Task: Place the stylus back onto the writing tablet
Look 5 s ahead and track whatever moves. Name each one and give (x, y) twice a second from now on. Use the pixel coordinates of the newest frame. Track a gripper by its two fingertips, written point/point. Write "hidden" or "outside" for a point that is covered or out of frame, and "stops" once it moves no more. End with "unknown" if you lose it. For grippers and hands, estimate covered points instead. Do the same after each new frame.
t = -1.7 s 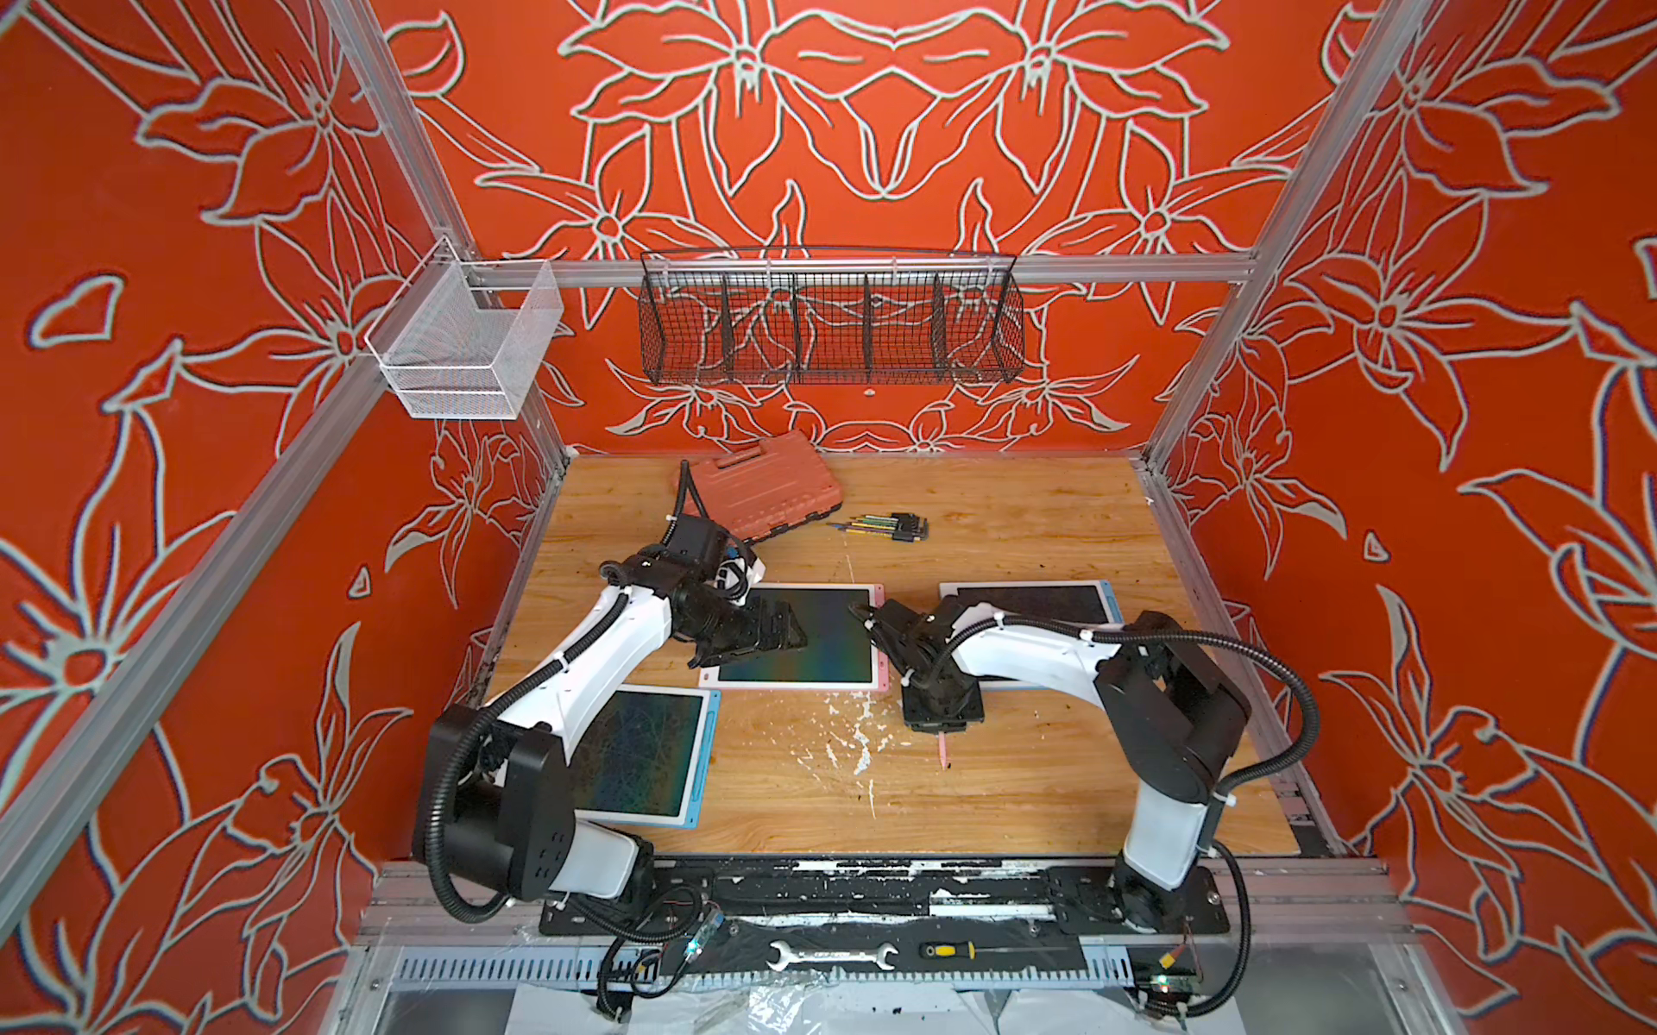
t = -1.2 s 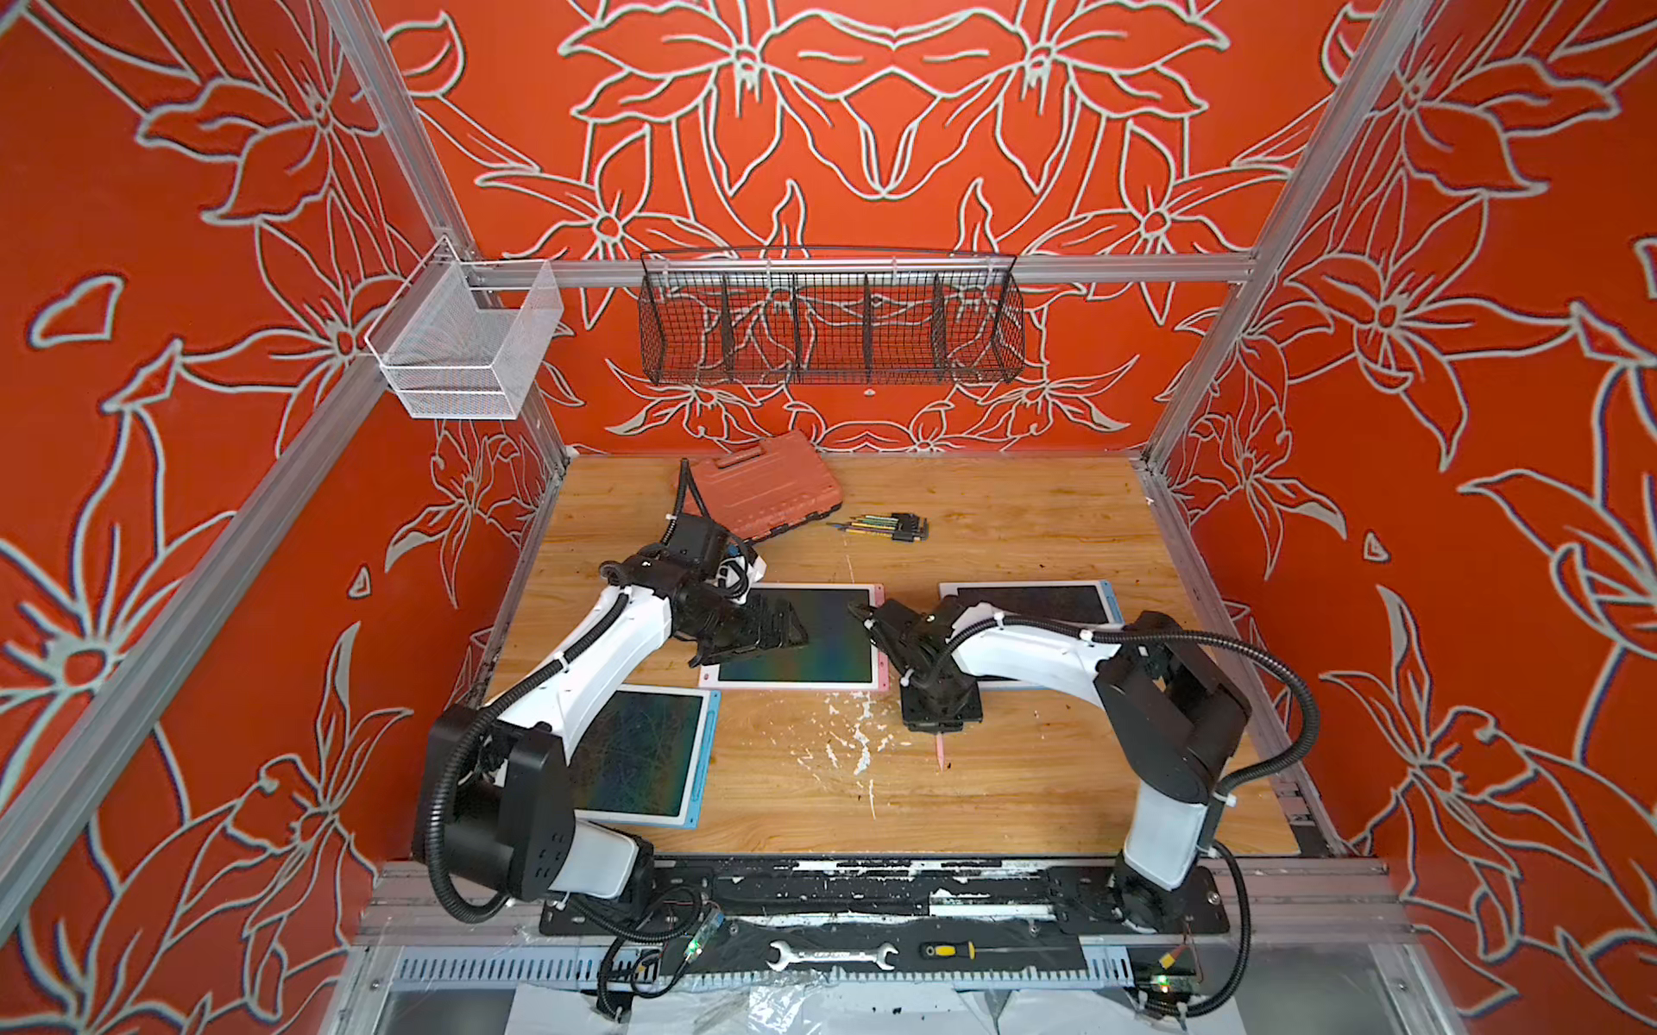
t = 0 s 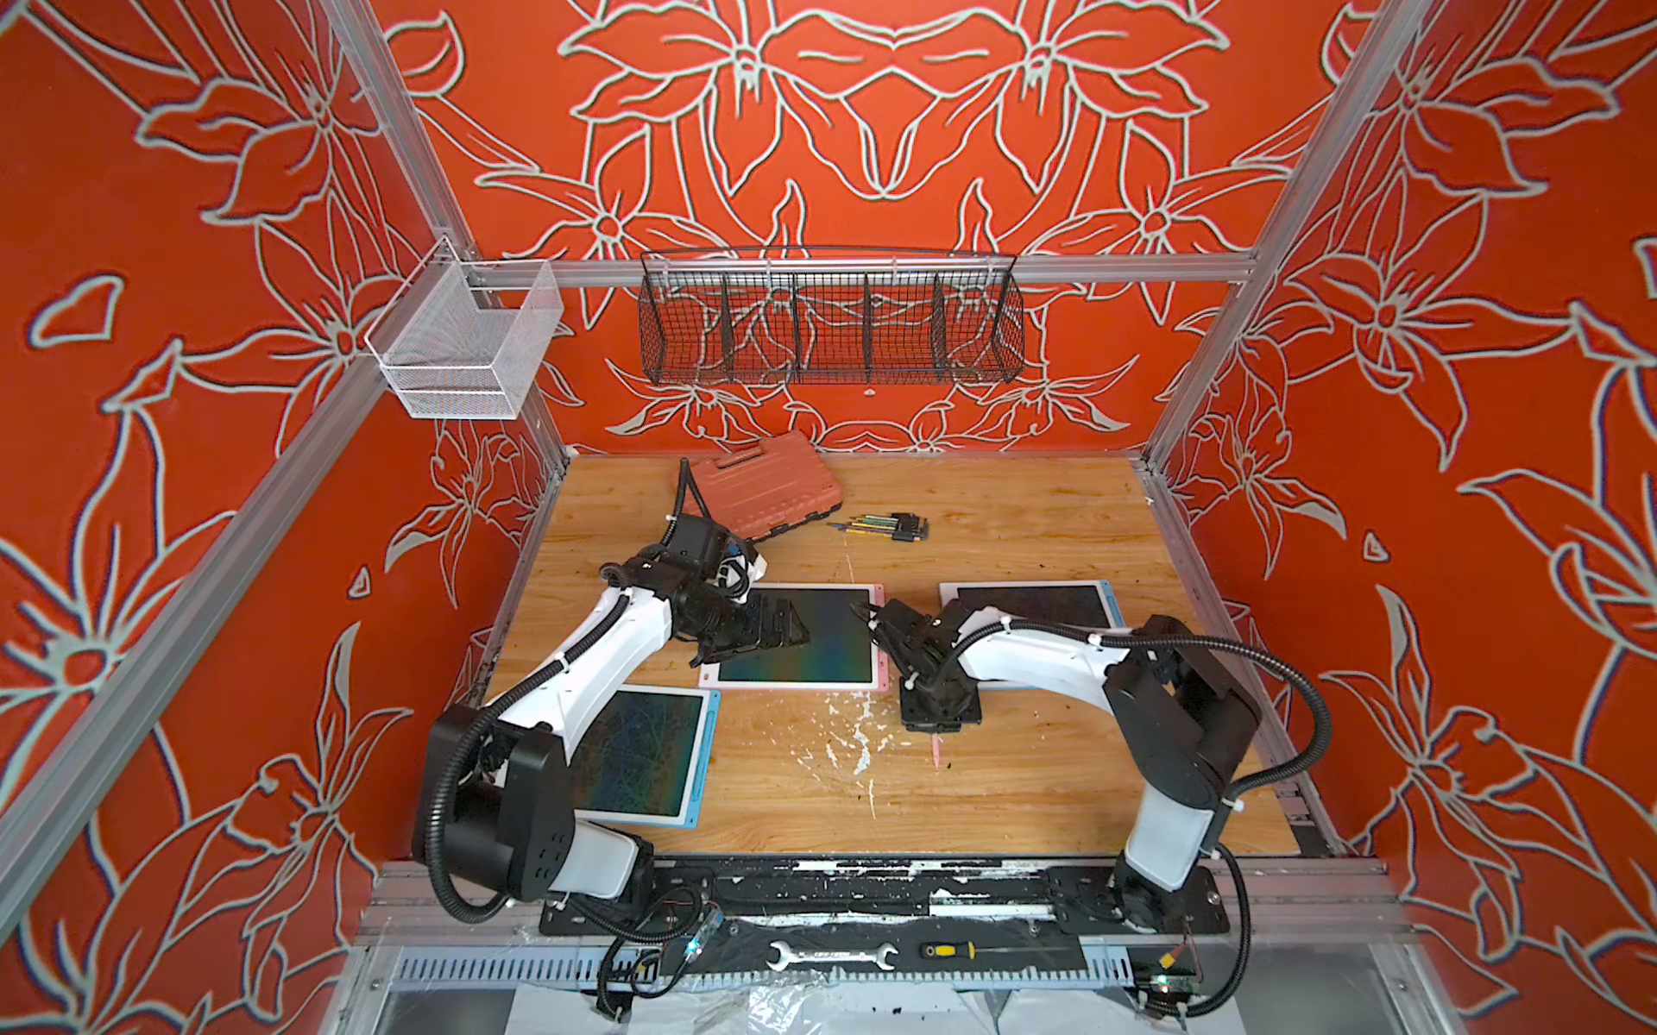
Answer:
pink stylus: (935, 735) (933, 735) (932, 735) (932, 735) (932, 735) (926, 729) (922, 710) (919, 691) stops
right gripper: (922, 727)/(948, 730) (922, 727)/(948, 730) (922, 728)/(948, 731) (922, 730)/(948, 732) (922, 730)/(948, 732) (916, 721)/(941, 724) (911, 708)/(936, 710) (909, 693)/(932, 696) stops

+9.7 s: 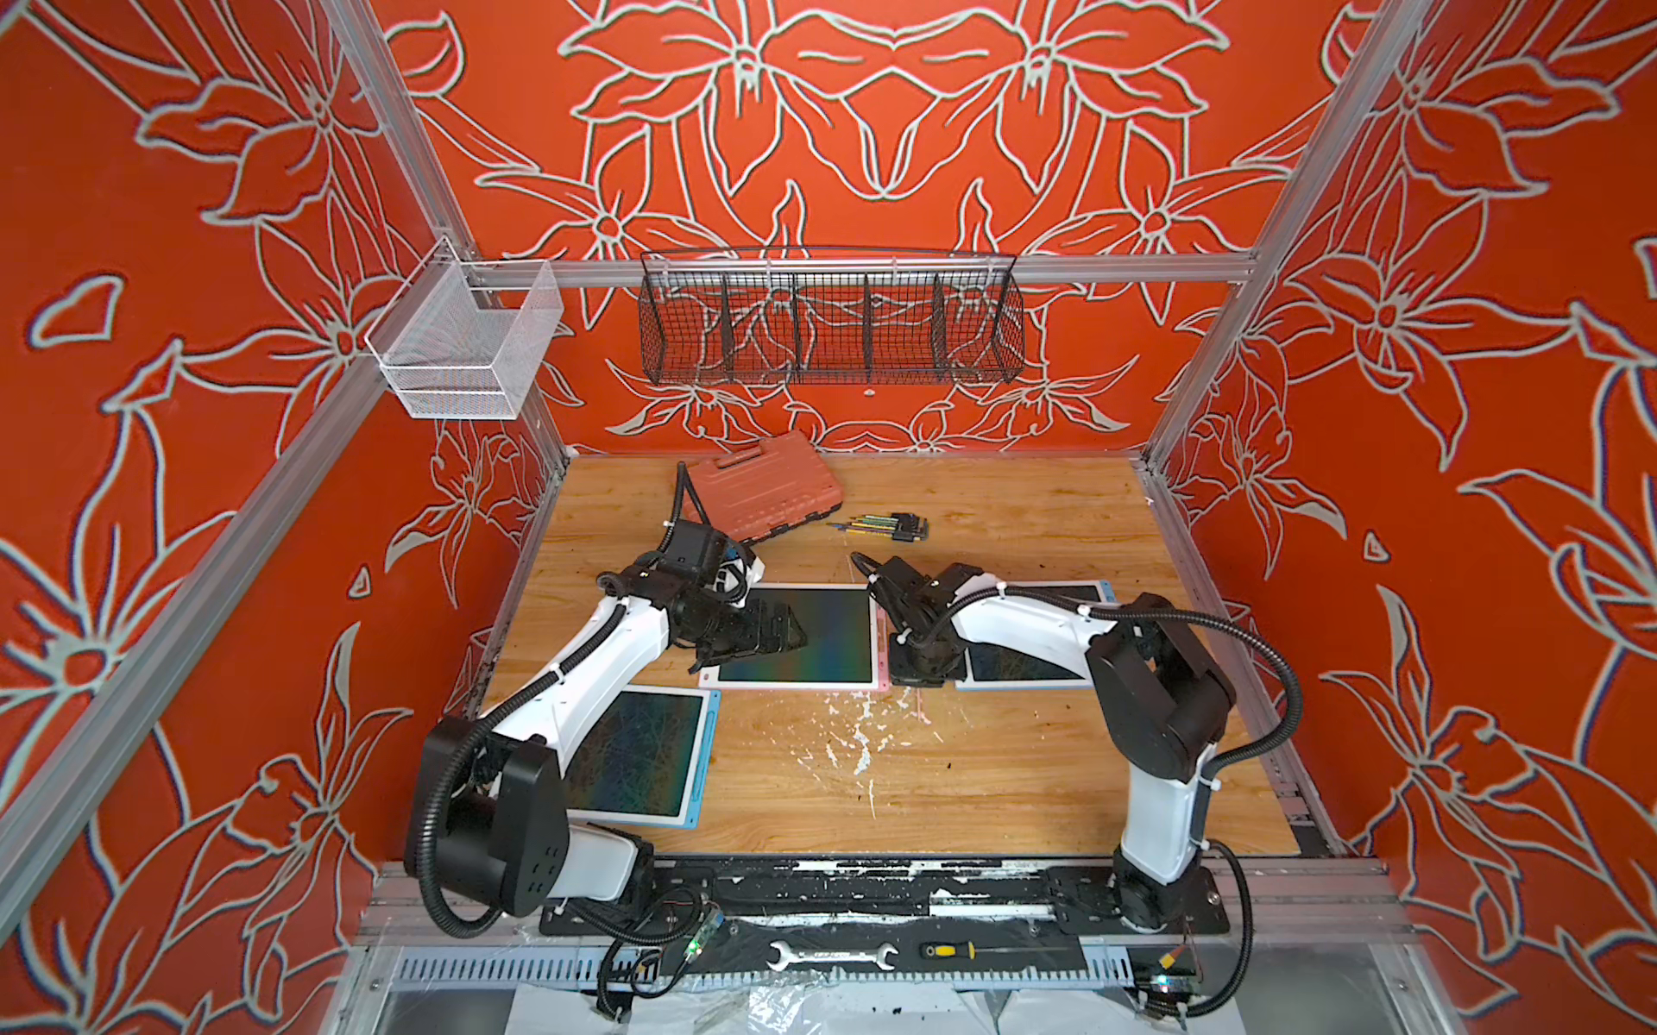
pink stylus: (909, 678) (893, 657) (857, 621) stops
right gripper: (904, 681)/(927, 683) (886, 649)/(906, 652) (862, 631)/(883, 637) (860, 626)/(880, 629) (851, 605)/(869, 605) stops

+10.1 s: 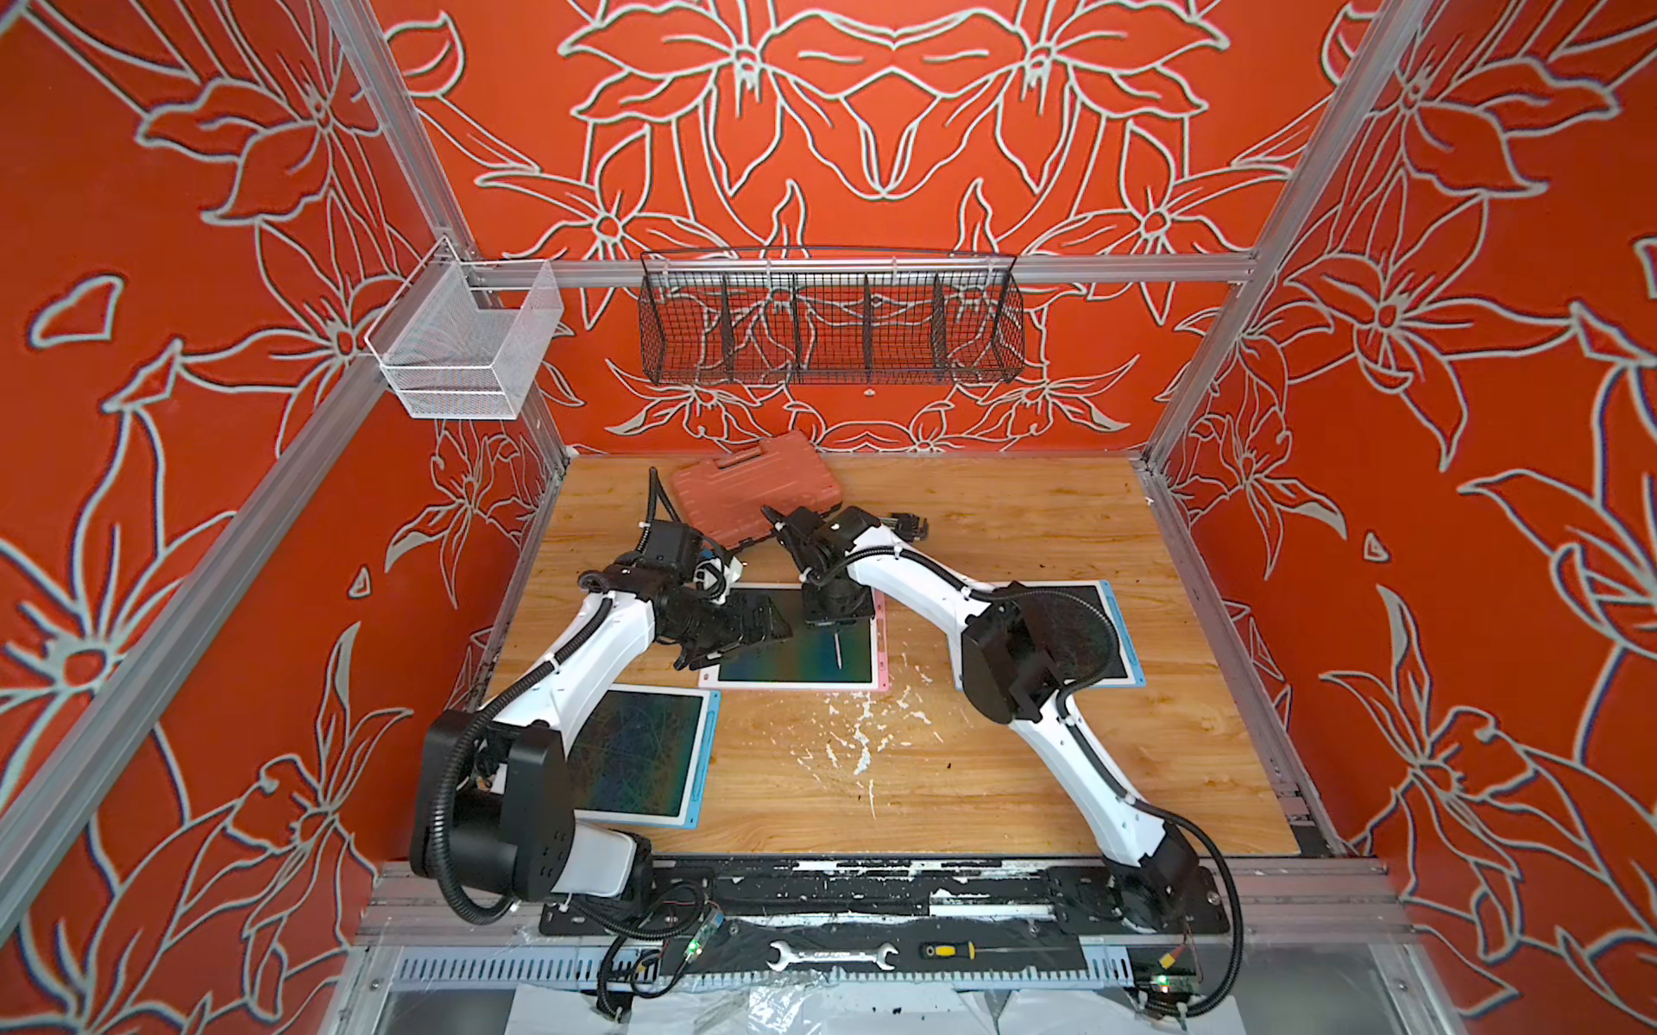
pink stylus: (839, 639) (857, 648) (869, 651) stops
right gripper: (828, 621)/(847, 621) (847, 633)/(865, 633) (861, 637)/(879, 637) stops

